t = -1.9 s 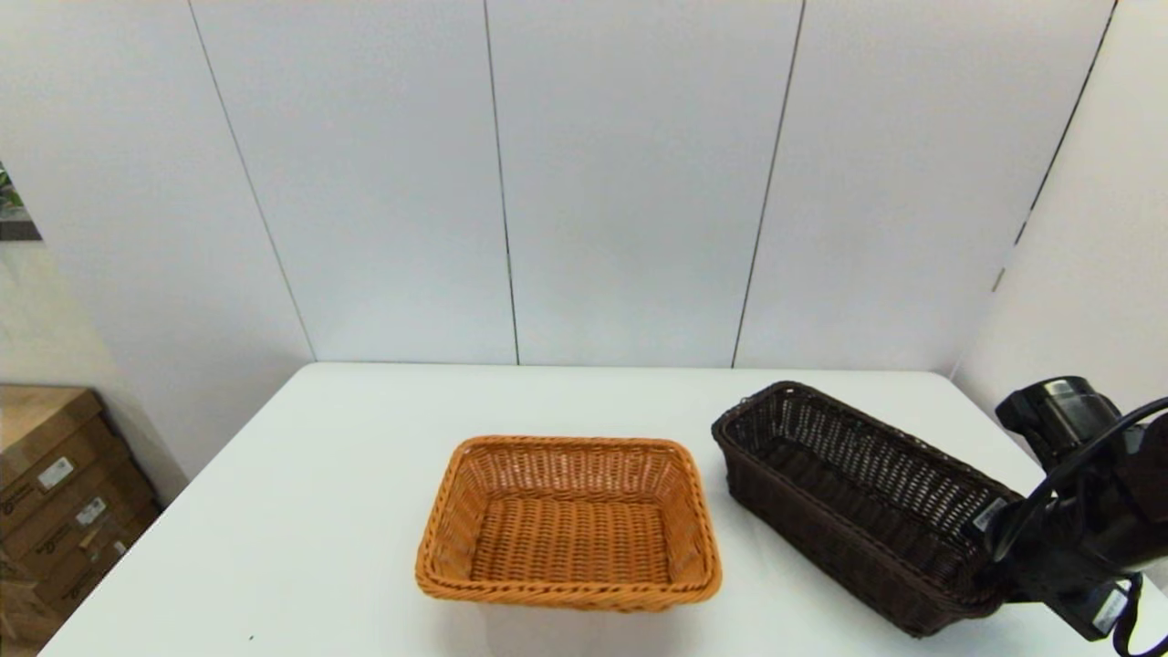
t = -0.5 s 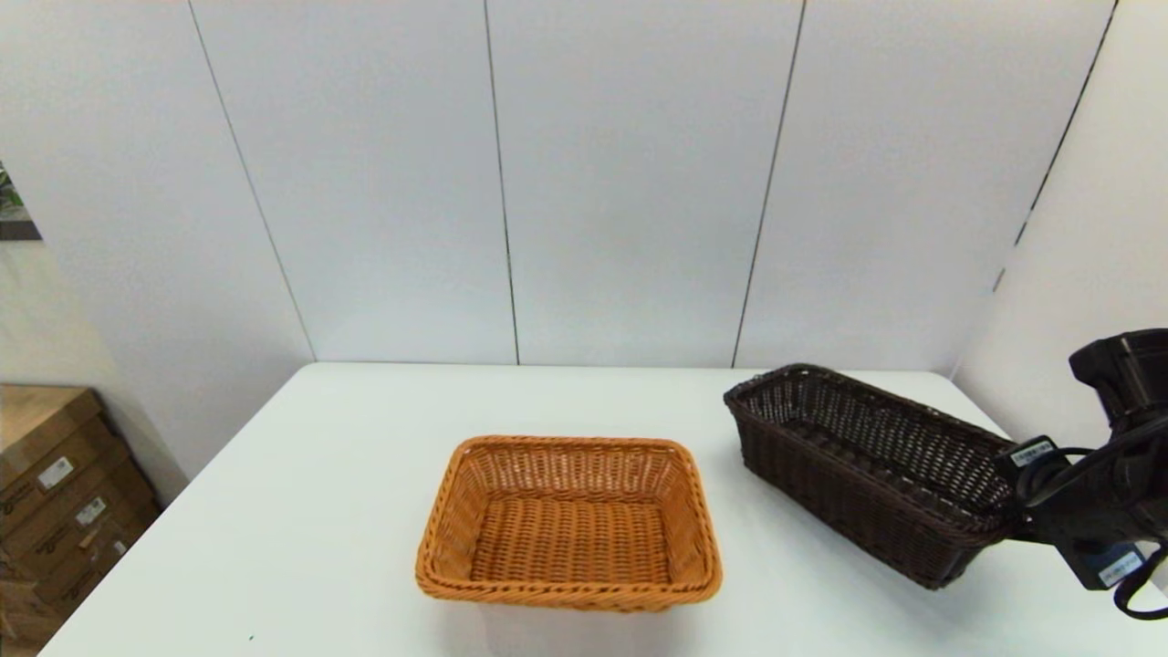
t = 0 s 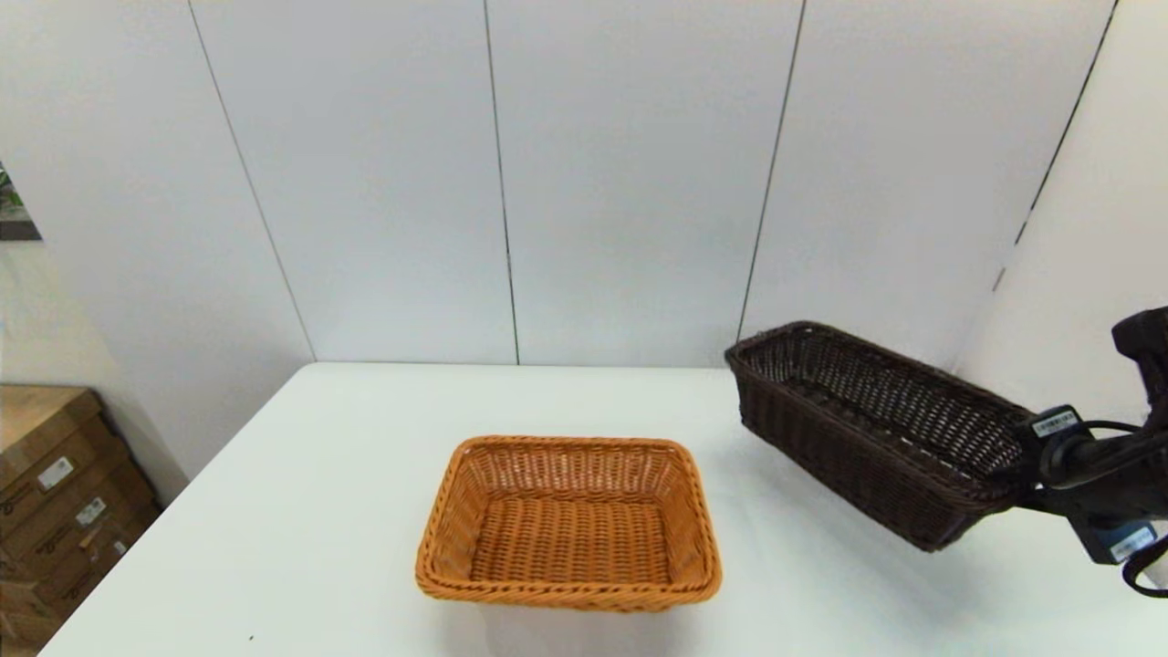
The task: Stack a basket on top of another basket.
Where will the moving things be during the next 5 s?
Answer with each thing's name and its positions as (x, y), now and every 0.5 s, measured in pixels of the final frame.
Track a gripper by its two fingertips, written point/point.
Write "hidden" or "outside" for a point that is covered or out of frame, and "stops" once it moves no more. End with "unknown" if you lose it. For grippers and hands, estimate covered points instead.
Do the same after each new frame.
dark brown wicker basket: (880, 429) (826, 399) (733, 410) (621, 488) (564, 522) (535, 523) (519, 504) (537, 476) (556, 467) (556, 471) (542, 482)
robot's right gripper: (982, 477)/(990, 489) (952, 447)/(958, 459) (876, 458)/(883, 470) (813, 514)/(821, 525) (755, 542)/(765, 550) (706, 516)/(716, 524) (674, 496)/(684, 504) (676, 470)/(685, 477) (696, 458)/(704, 466) (692, 464)/(701, 471) (680, 476)/(689, 483)

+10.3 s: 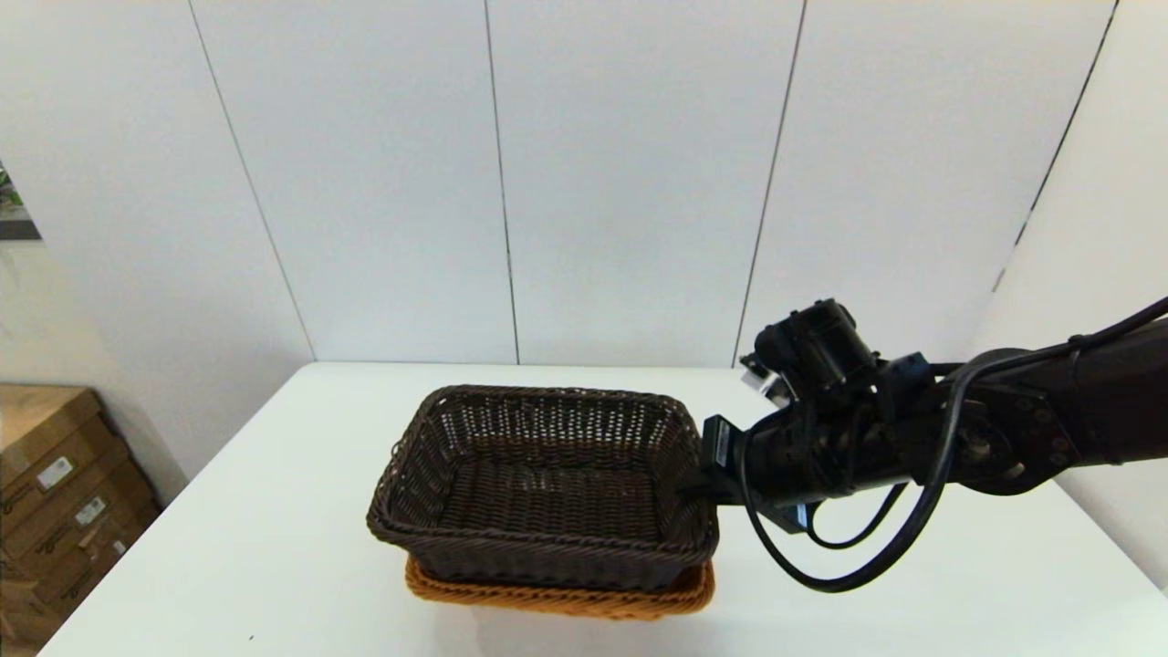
robot's right gripper: (674, 494)/(683, 500) (677, 498)/(685, 503) (681, 503)/(689, 508) (665, 495)/(711, 521) (665, 466)/(727, 498) (707, 395)/(783, 397) (807, 415)/(888, 362) (1044, 440)/(1161, 411) outside outside outside

